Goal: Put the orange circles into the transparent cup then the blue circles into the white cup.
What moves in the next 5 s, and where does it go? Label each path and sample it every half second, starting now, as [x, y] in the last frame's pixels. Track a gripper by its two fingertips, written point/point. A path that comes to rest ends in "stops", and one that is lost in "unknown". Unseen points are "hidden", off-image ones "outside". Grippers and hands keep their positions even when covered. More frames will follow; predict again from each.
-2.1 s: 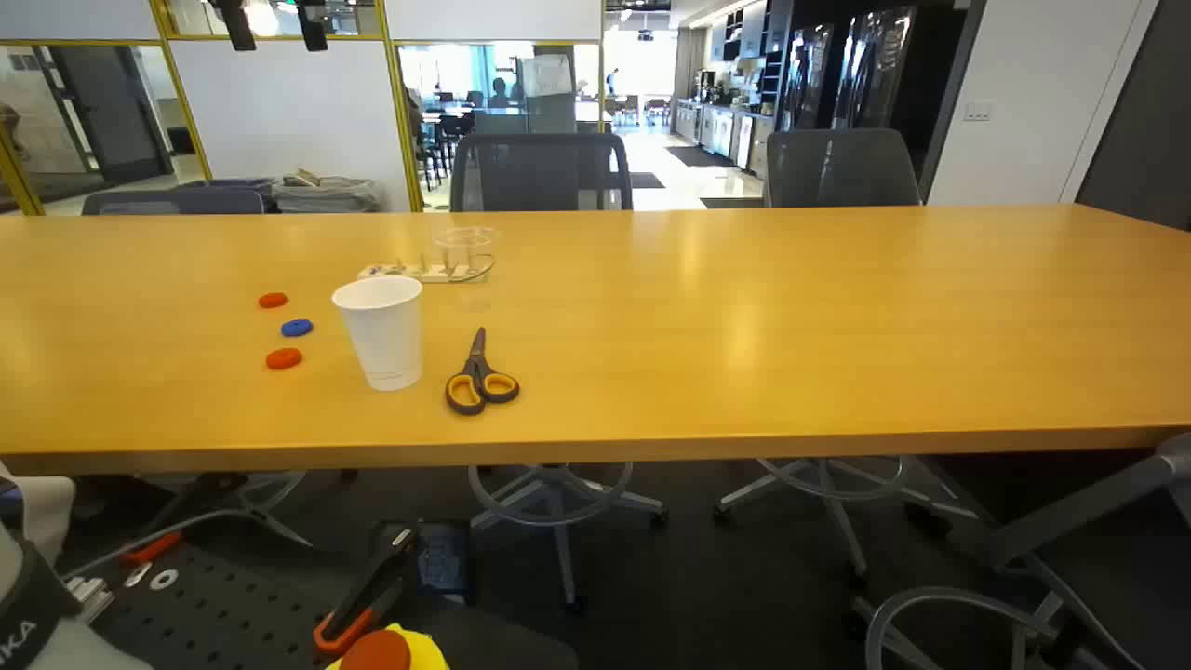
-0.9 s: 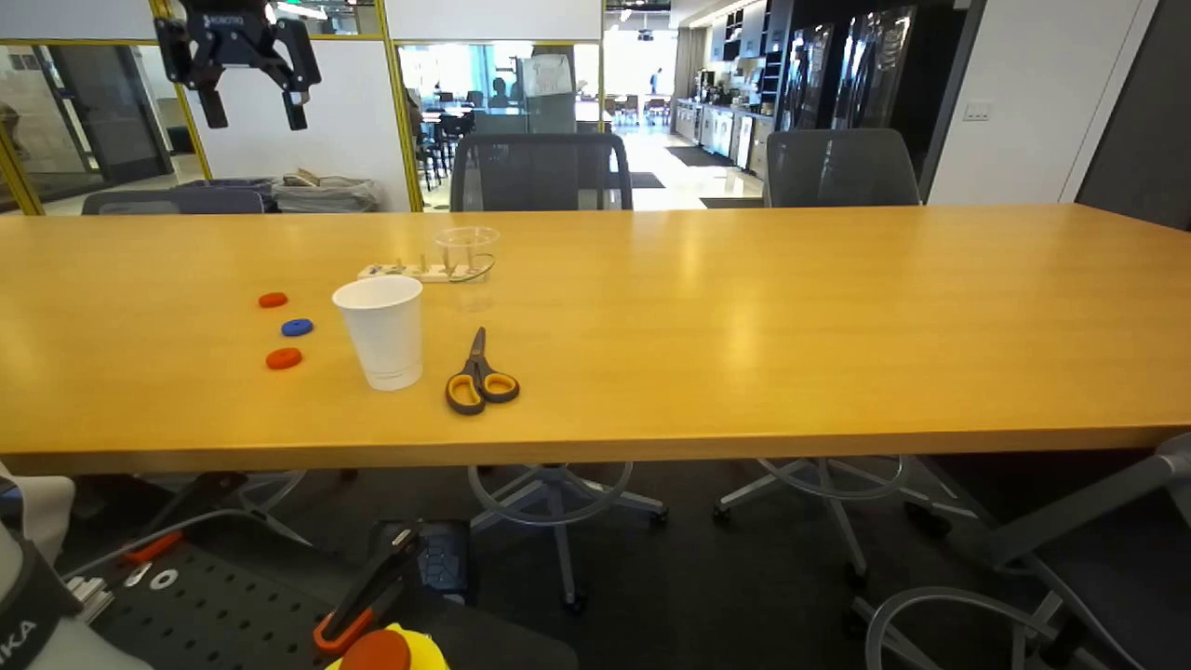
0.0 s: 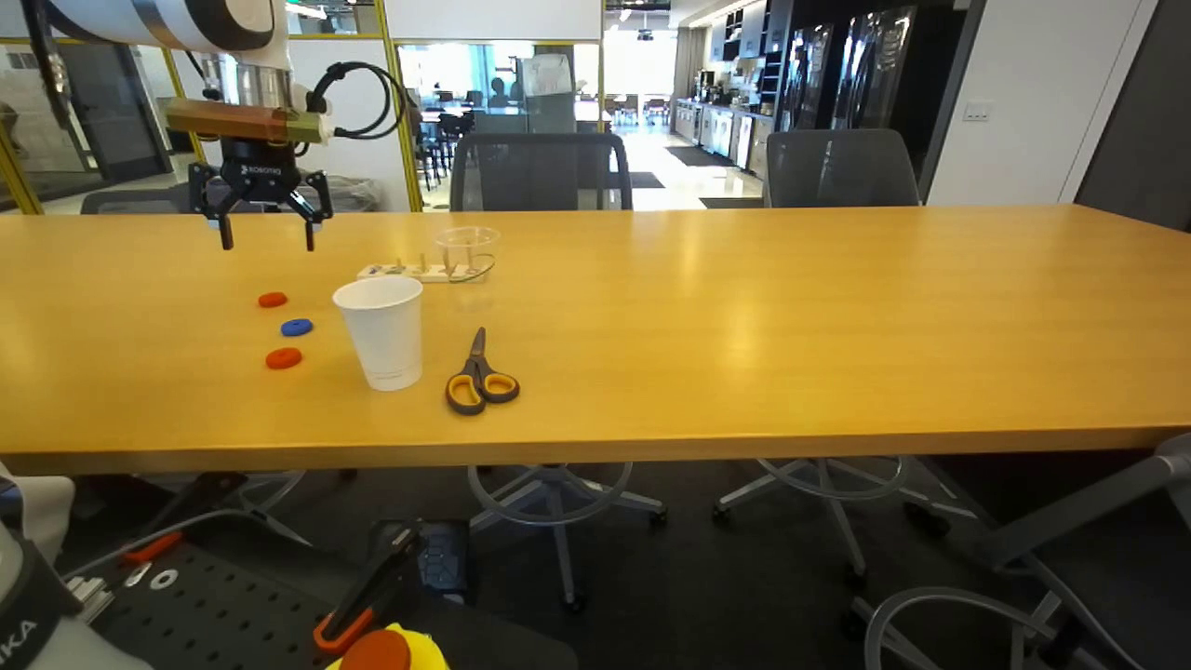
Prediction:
orange disc: [272, 300] [272, 300] [272, 300] [272, 300] [272, 300] [272, 300] [272, 300] [288, 297] [323, 283] [388, 241] [432, 205]
gripper: [309, 250]/[234, 250] [297, 265]/[224, 267] [281, 280]/[209, 285] [284, 293]/[215, 304] [292, 290]/[226, 302] [306, 290]/[243, 301] [312, 293]/[251, 304] [303, 294]/[275, 299] [335, 282]/[310, 287] [404, 236]/[381, 242] [451, 196]/[429, 203]

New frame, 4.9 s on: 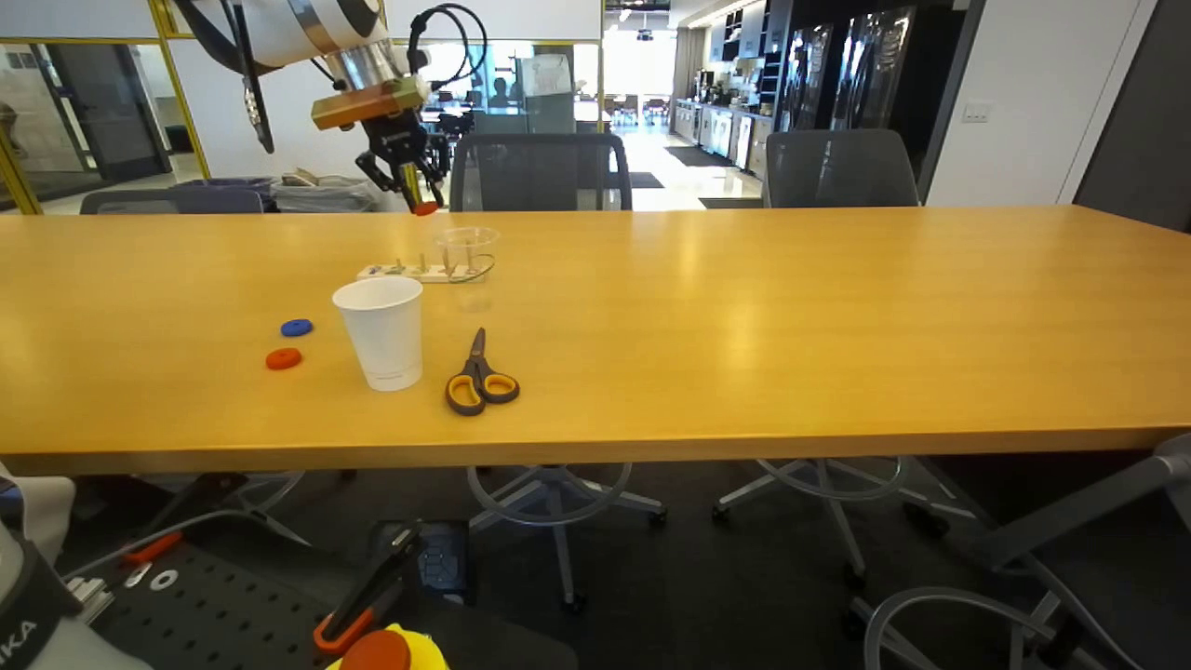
orange disc: [424, 208] [450, 196] [452, 207] [459, 219] [476, 298] stops
gripper: [441, 204]/[418, 210] [467, 195]/[443, 200] [468, 206]/[443, 209] [475, 215]/[450, 217] [490, 210]/[436, 215] [454, 204]/[394, 211] [394, 229]/[331, 235] [393, 270]/[331, 274] [395, 293]/[335, 298] [401, 294]/[343, 302] [403, 293]/[346, 304]

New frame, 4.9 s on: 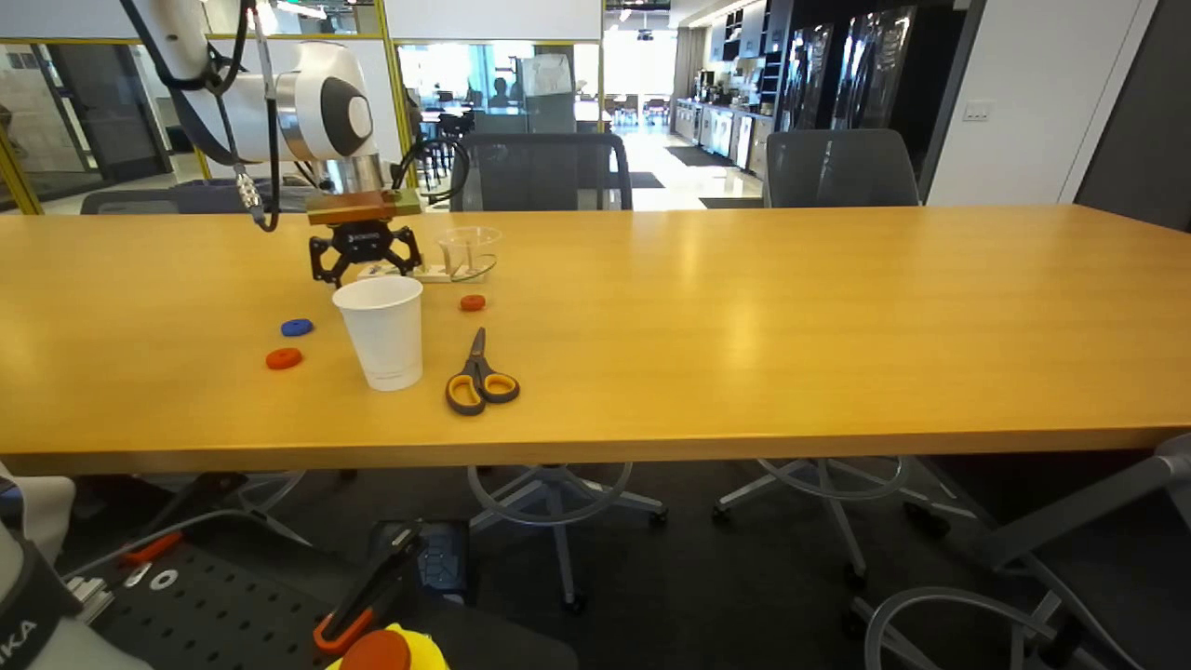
orange disc: hidden hidden hidden [419, 244] [449, 216] [469, 217] [475, 242] [480, 292] stops
gripper: [403, 293]/[346, 303] [397, 295]/[356, 302] [400, 292]/[375, 297] [431, 242]/[407, 246] [465, 214]/[440, 218] [485, 216]/[460, 220] [494, 226]/[460, 230] [496, 224]/[436, 228] [462, 218]/[399, 225] [412, 221]/[342, 228] [389, 277]/[316, 279]

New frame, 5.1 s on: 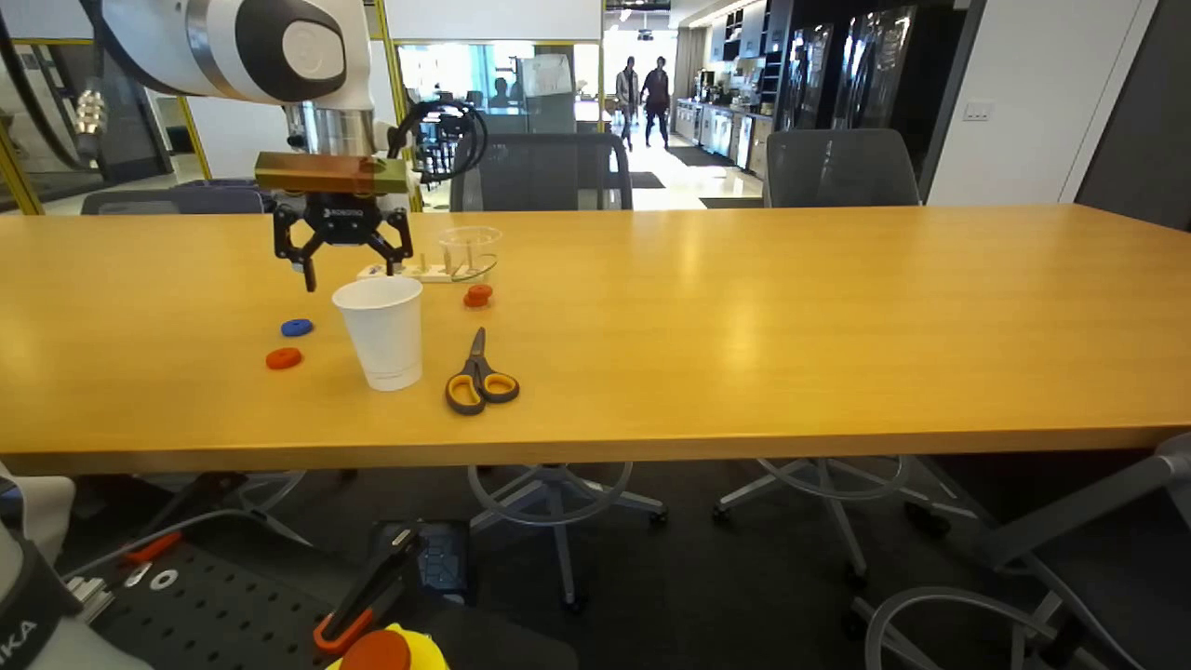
orange disc: hidden hidden hidden hidden hidden hidden hidden hidden [389, 229] [420, 240] [451, 252]
gripper: [389, 288]/[316, 290] [396, 320]/[328, 327] [404, 323]/[339, 330] [413, 321]/[349, 327] [414, 318]/[350, 325] [408, 322]/[361, 327] [402, 321]/[373, 324] [395, 290]/[364, 291] [409, 223]/[378, 225] [455, 221]/[427, 223] [474, 229]/[447, 230]

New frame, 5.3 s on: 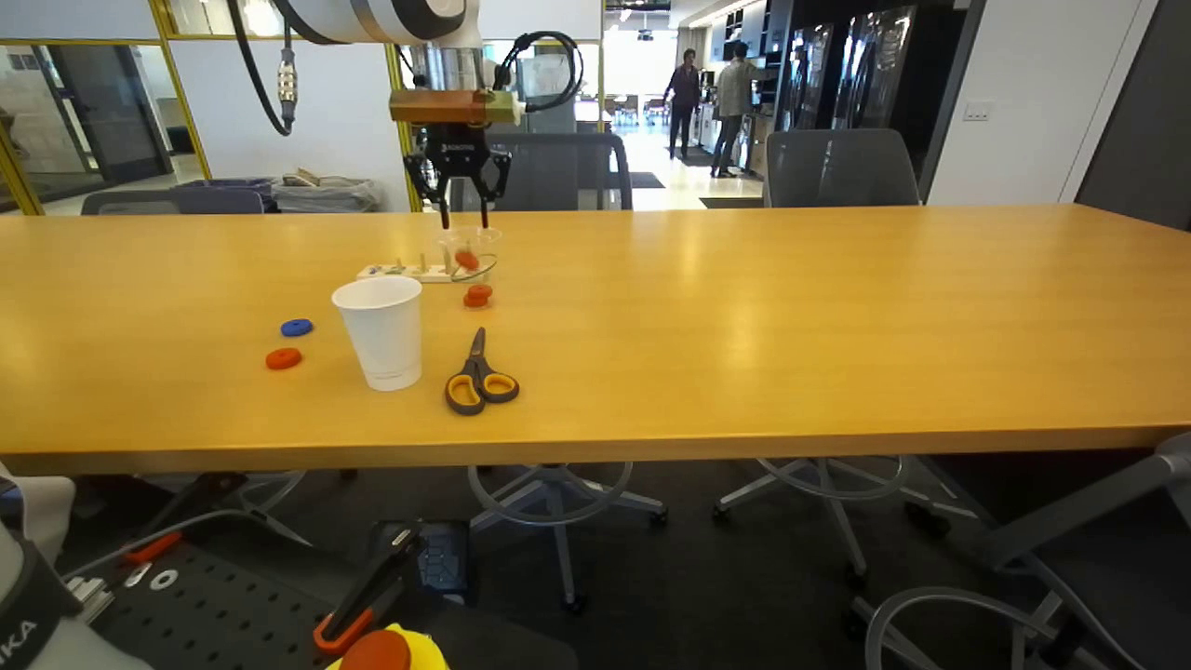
orange disc: [467, 259] [465, 296] stops
blue disc: [296, 328] [296, 328] [296, 328] [296, 328] [296, 328] [296, 328] [296, 328] [296, 328] [296, 328] [315, 308] [350, 265]
gripper: [485, 227]/[449, 228] [490, 215]/[429, 219] [423, 215]/[358, 219] [340, 264]/[268, 269] [325, 299]/[249, 304] [319, 311]/[243, 318] [319, 316]/[246, 324] [320, 322]/[248, 329] [317, 325]/[277, 331] [328, 316]/[297, 321] [362, 260]/[332, 265]

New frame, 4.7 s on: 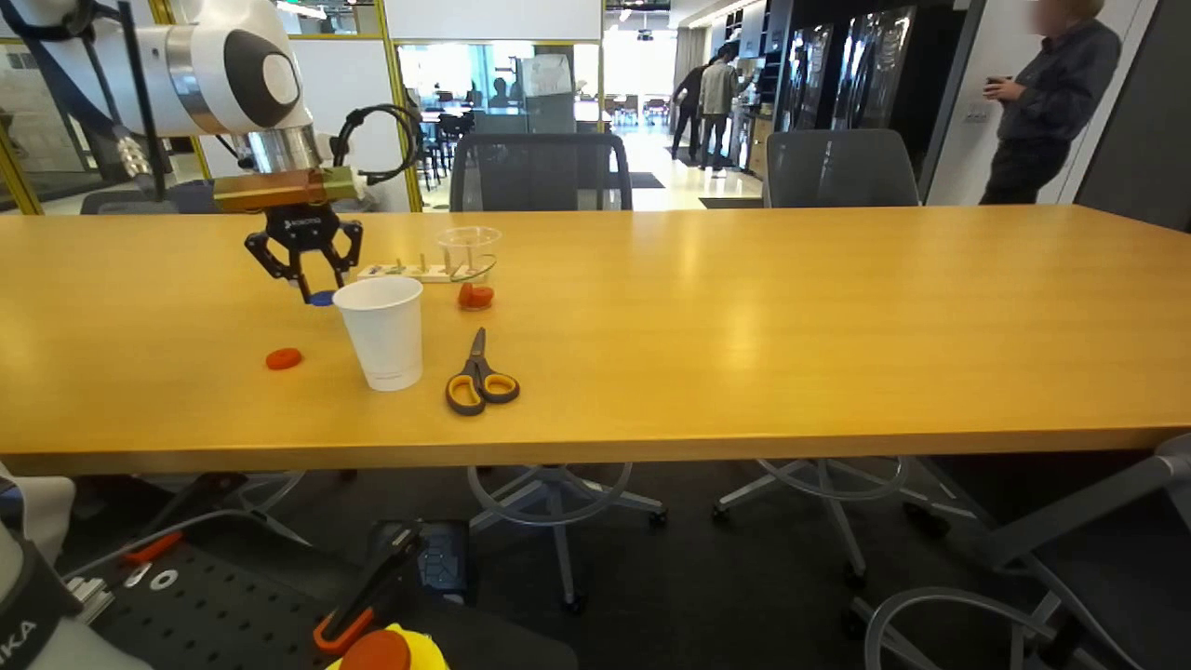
blue disc: [326, 298] [372, 239] [418, 223] [425, 234] [425, 255] [413, 269] [392, 276] [385, 283] hidden hidden hidden
gripper: [341, 295]/[311, 301] [391, 234]/[363, 240] [437, 218]/[410, 226] [446, 229]/[420, 237] [448, 253]/[423, 260] [438, 266]/[412, 273] [417, 273]/[390, 278] [414, 270]/[371, 277] [402, 236]/[337, 249] [314, 253]/[236, 252] [290, 288]/[213, 282]

